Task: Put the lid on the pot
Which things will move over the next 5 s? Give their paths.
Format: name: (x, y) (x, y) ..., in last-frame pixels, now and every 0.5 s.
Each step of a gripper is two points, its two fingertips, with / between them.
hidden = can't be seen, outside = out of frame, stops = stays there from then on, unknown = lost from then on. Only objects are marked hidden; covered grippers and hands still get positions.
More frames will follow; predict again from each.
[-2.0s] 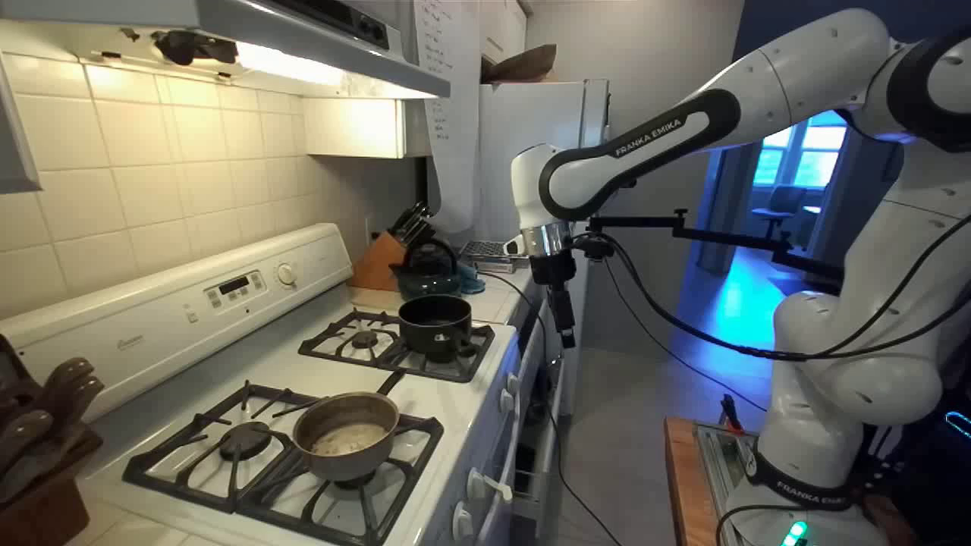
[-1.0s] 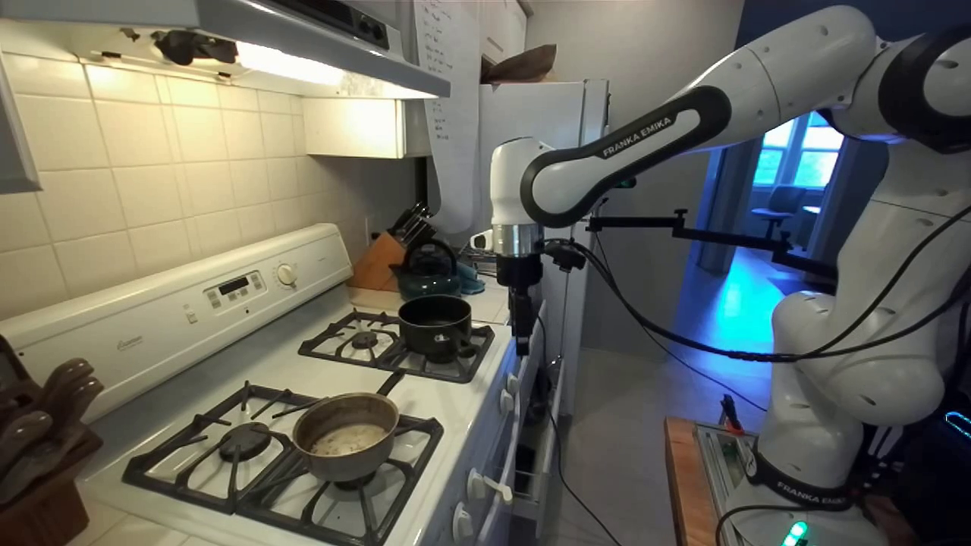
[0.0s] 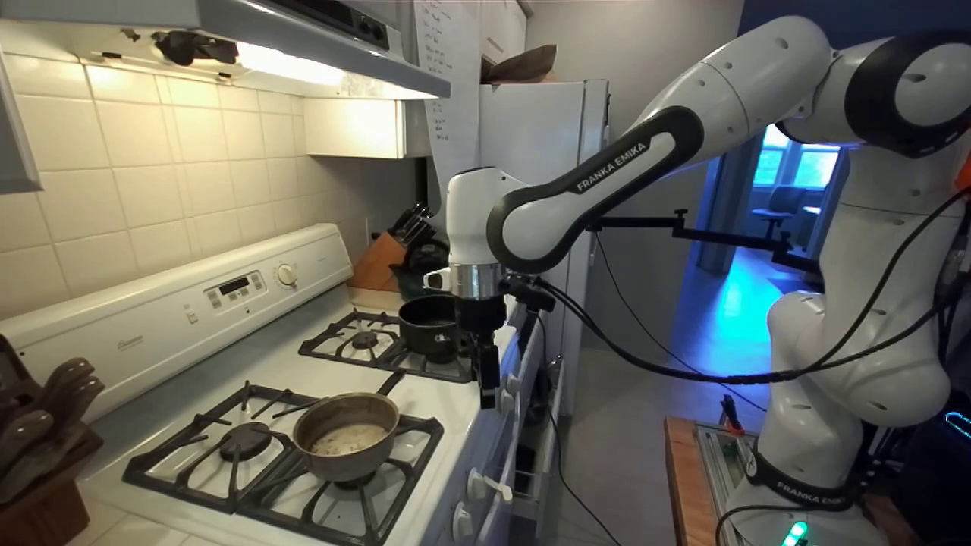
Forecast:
gripper: (478, 379)/(487, 405) (472, 376)/(479, 402) (422, 389)/(430, 422) (375, 415)/(385, 455) (340, 441)/(348, 486) (317, 468)/(325, 519) (299, 492)/outside (300, 489)/(303, 544) (277, 507)/outside outside outside

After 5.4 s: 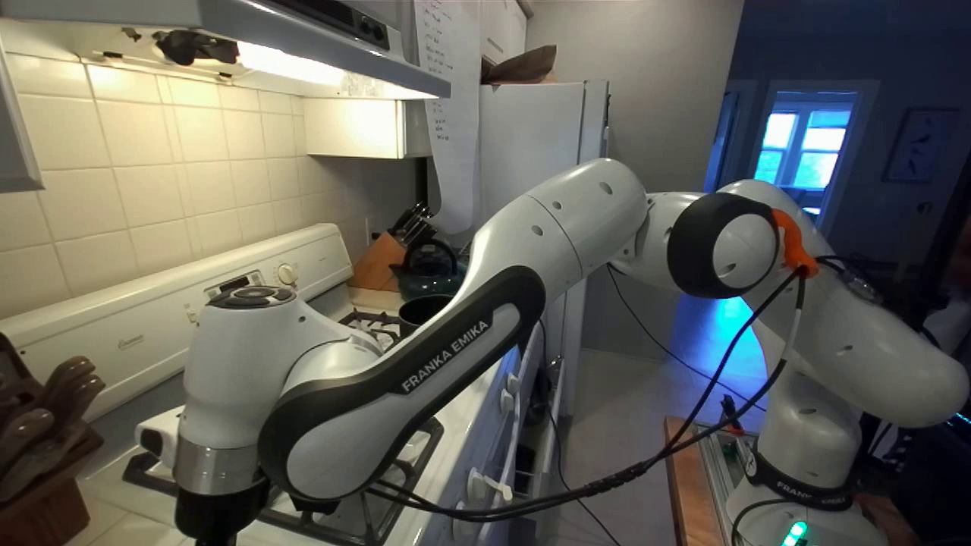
silver pot lid with black knob: hidden hidden hidden (187, 542) (224, 512) (260, 482) (301, 453) (330, 433) (336, 429) (340, 422) (344, 415)
gripper: outside outside outside outside (209, 504)/(200, 523) (256, 451)/(246, 467) (305, 428)/(296, 440) (338, 408)/(329, 418) (340, 410)/(331, 420) (343, 389)/(333, 398) (348, 392)/(339, 400)

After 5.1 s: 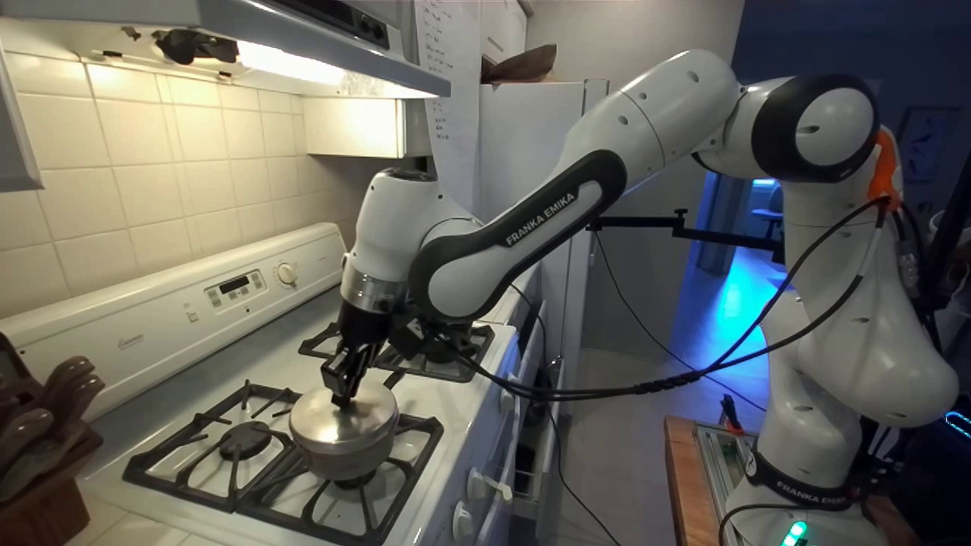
gripper: (348, 394)/(339, 402) (344, 395)/(334, 403) (343, 394)/(333, 401) (344, 393)/(334, 400) (346, 395)/(337, 402) (351, 396)/(342, 403) (356, 395)/(340, 407) (366, 385)/(331, 408) (372, 379)/(331, 400) (379, 367)/(339, 390) (383, 360)/(344, 383)

